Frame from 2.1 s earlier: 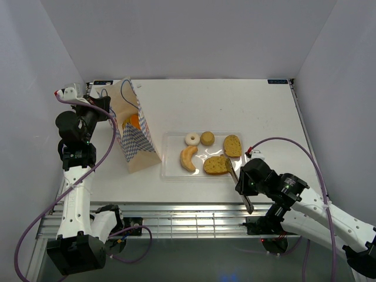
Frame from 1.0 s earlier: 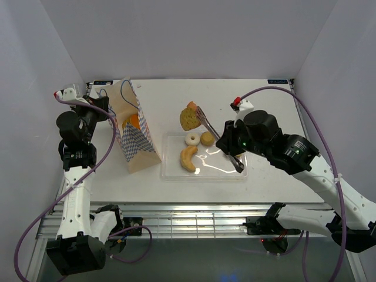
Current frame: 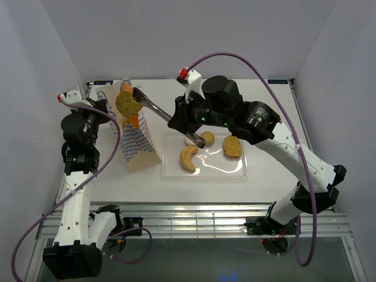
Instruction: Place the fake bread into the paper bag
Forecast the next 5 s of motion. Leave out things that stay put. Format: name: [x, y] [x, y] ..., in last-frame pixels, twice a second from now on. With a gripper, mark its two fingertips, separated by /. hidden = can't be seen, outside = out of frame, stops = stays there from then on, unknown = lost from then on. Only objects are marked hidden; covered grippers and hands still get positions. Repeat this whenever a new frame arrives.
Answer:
seeded bread slice: [128, 101] [122, 108] [120, 109] [132, 124] stops
metal tongs: [168, 117] [158, 119] [154, 119] [154, 119] [166, 121] [194, 139] [204, 160] [201, 165] [200, 166] stops
robot's right gripper: [168, 124]/[171, 122] [157, 125]/[160, 123] [153, 125]/[156, 123] [153, 124]/[157, 121] [164, 126]/[169, 123] [192, 144]/[196, 141] [203, 165]/[210, 161] [198, 169]/[206, 165] [197, 171]/[205, 167] [197, 172]/[204, 168] [199, 172]/[203, 170]

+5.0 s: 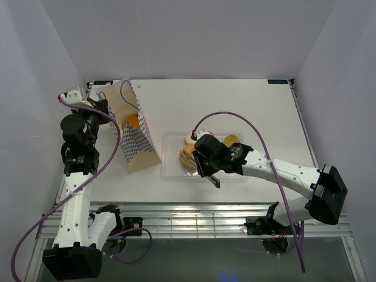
croissant: [187, 157] [184, 149] [166, 125] [137, 105] [117, 102] [120, 103] [126, 119] [126, 126] stops
metal tongs: [200, 168] [200, 161] [193, 141] [172, 123] [151, 117] [150, 113] [152, 112] [159, 118] [176, 130] [196, 143] [218, 153]
robot's right gripper: [199, 172]/[203, 170] [199, 164]/[202, 162] [192, 144]/[195, 143] [172, 126]/[174, 124] [151, 121]/[153, 119] [152, 116]/[154, 115] [152, 117]/[157, 112] [157, 123]/[161, 119] [175, 134]/[178, 131] [198, 147]/[202, 144] [216, 156]/[221, 154]

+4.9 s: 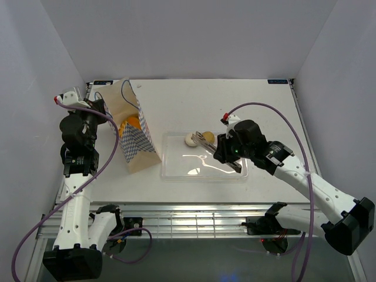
metal tongs: [216, 152] [233, 156] [237, 156] [237, 160] [238, 161] [237, 152] [246, 152] [250, 158] [252, 158] [254, 161] [252, 164]
robot's right gripper: [214, 156]/[219, 154] [229, 159]/[236, 158] [234, 158]/[242, 157] [233, 163]/[242, 162] [236, 165]/[239, 165] [232, 156]/[235, 156] [242, 153]/[247, 153] [245, 161]/[252, 161] [247, 159]/[255, 160] [249, 163]/[256, 164] [247, 167]/[255, 168]

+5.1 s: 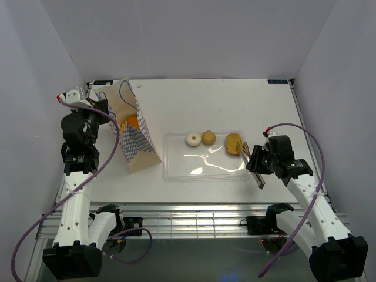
seeded bread slice: [234, 144] [227, 141] [224, 127] [211, 110] [172, 114] [132, 115] [121, 105] [122, 107] [130, 117] [133, 122] [133, 122]
metal tongs: [252, 164] [247, 161] [247, 147] [244, 135] [215, 133] [178, 129] [161, 118] [157, 117] [156, 115] [162, 120] [205, 133]
robot's right gripper: [247, 167]/[254, 168] [244, 164]/[247, 165] [245, 149]/[247, 150] [243, 137]/[245, 137] [216, 137]/[217, 136] [178, 135]/[179, 133] [160, 122]/[162, 120] [157, 120]/[159, 119] [155, 119]/[158, 117] [159, 123]/[162, 121] [198, 139]/[202, 137]

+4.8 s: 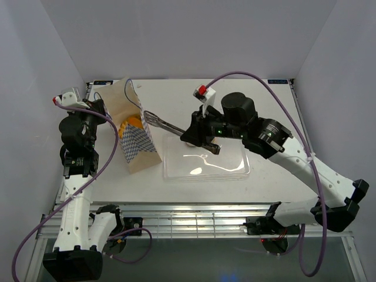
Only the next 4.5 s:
metal tongs: [181, 132] [241, 135] [261, 141] [265, 142] [265, 141] [264, 140] [262, 140] stops
robot's left gripper: [101, 99]/[101, 99] [100, 99]/[101, 99] [100, 100]/[102, 99] [98, 100]/[101, 99] [96, 101]/[102, 99] [94, 102]/[104, 99] [98, 103]/[110, 99] [93, 102]/[107, 98] [88, 115]/[103, 110] [96, 136]/[111, 132]
robot's right gripper: [181, 137]/[184, 134] [237, 137]/[241, 137] [262, 143]/[268, 146] [259, 144]/[268, 147] [258, 144]/[268, 148] [257, 142]/[268, 146] [254, 143]/[265, 147] [253, 138]/[269, 144] [239, 122]/[257, 123] [243, 131]/[262, 131]

